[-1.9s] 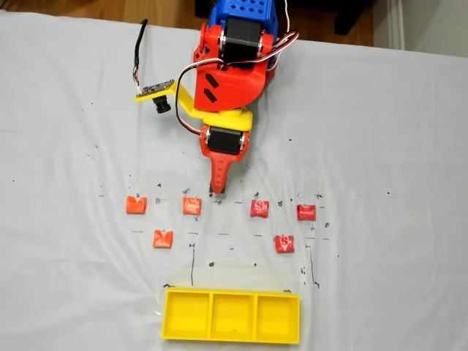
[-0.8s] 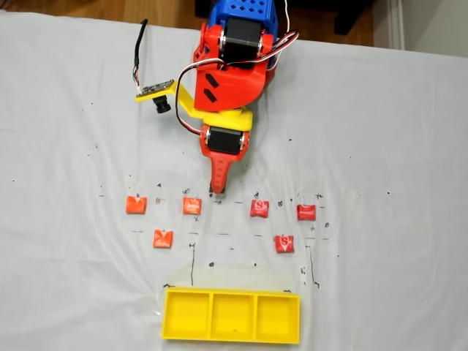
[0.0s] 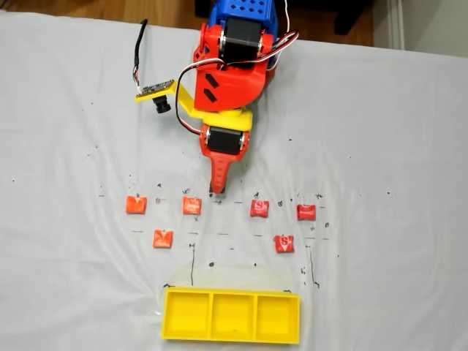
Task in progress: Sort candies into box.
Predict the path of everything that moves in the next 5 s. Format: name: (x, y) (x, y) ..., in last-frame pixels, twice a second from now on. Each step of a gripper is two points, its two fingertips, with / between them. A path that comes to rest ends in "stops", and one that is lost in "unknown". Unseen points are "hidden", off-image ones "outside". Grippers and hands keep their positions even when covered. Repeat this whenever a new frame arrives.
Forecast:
gripper: (233, 186)/(233, 186) (233, 186)/(233, 186) (239, 182)/(239, 182) (253, 173)/(253, 173) (285, 180)/(285, 180) (313, 191)/(313, 191) (326, 209)/(317, 211) (332, 210)/(303, 217) (331, 211)/(283, 223) (340, 223)/(275, 235) (339, 218)/(279, 231)

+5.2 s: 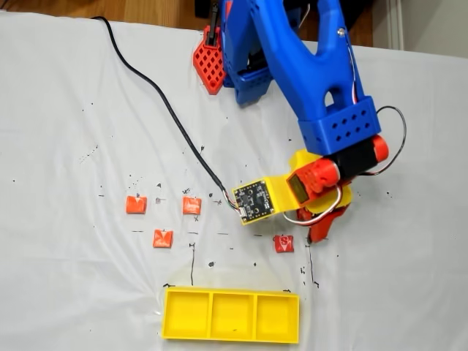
red wrapped candy: (306, 212) hidden hidden hidden hidden (284, 301) (281, 308) (281, 312) (280, 315) hidden hidden
gripper: (341, 222)/(283, 234) (341, 224)/(289, 235) (345, 230)/(319, 236) (342, 240)/(327, 243) (318, 282)/(299, 282) (317, 323)/(298, 323) (317, 336)/(298, 336) (314, 339)/(297, 339) (313, 344)/(296, 344) (311, 340)/(276, 341) (312, 339)/(268, 340)

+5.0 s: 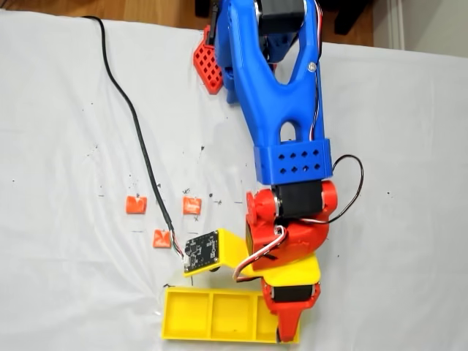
red wrapped candy with S logo: hidden hidden hidden hidden hidden hidden hidden hidden hidden (251, 303) (236, 322)
gripper: (312, 339)/(268, 340) (309, 319)/(309, 319) (317, 272)/(316, 272) (314, 264)/(283, 269) (314, 261)/(273, 269) (316, 264)/(269, 273) (316, 270)/(270, 278) (318, 270)/(302, 272) (312, 281)/(296, 284) (273, 317)/(253, 317) (260, 335)/(242, 334)

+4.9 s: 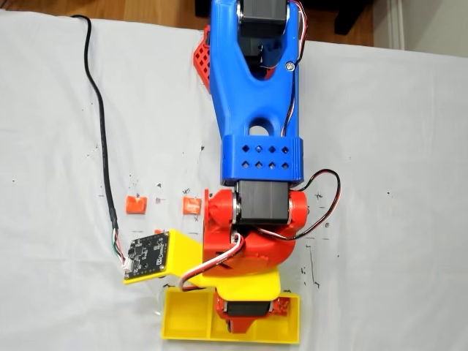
red wrapped candy with S logo: (236, 322) hidden hidden hidden (238, 307) stops
gripper: (260, 334)/(242, 334) (258, 337)/(241, 336) (258, 331)/(240, 330) (258, 329)/(202, 326) (260, 304)/(259, 304) (277, 218)/(277, 218) (285, 220)/(252, 225) (282, 220)/(219, 230) (280, 221)/(221, 230) (287, 225)/(240, 233) (290, 232)/(253, 239)

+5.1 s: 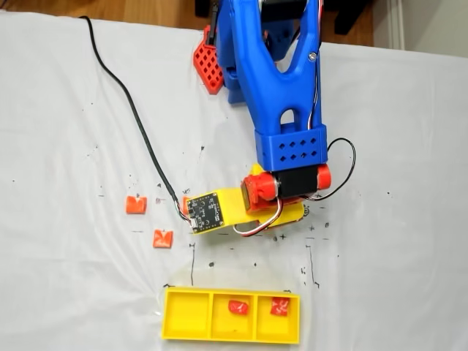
gripper: (290, 234)/(267, 239) (289, 226)/(276, 228) (267, 243)/(252, 244) (222, 301)/(206, 300) (216, 323)/(200, 322) (214, 340)/(199, 338) (208, 338)/(179, 334) (208, 335)/(146, 328) (202, 332)/(196, 331) (198, 282)/(198, 282) (208, 238)/(206, 238)

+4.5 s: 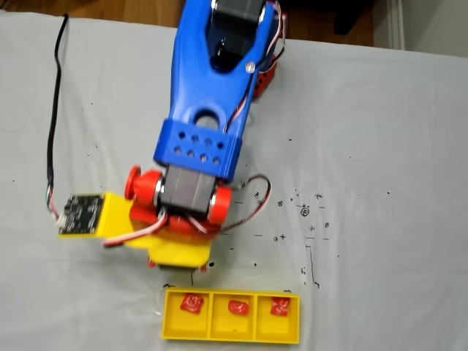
orange wrapped candy: hidden hidden hidden hidden hidden hidden hidden hidden hidden (253, 289) (268, 305)
gripper: (198, 282)/(198, 282) (208, 238)/(206, 238) (196, 229)/(178, 231) (198, 224)/(158, 229) (199, 220)/(155, 227) (197, 230)/(157, 236) (200, 230)/(161, 236) (202, 236)/(188, 238) (229, 283)/(213, 283) (289, 310)/(271, 311) (302, 330)/(285, 331)

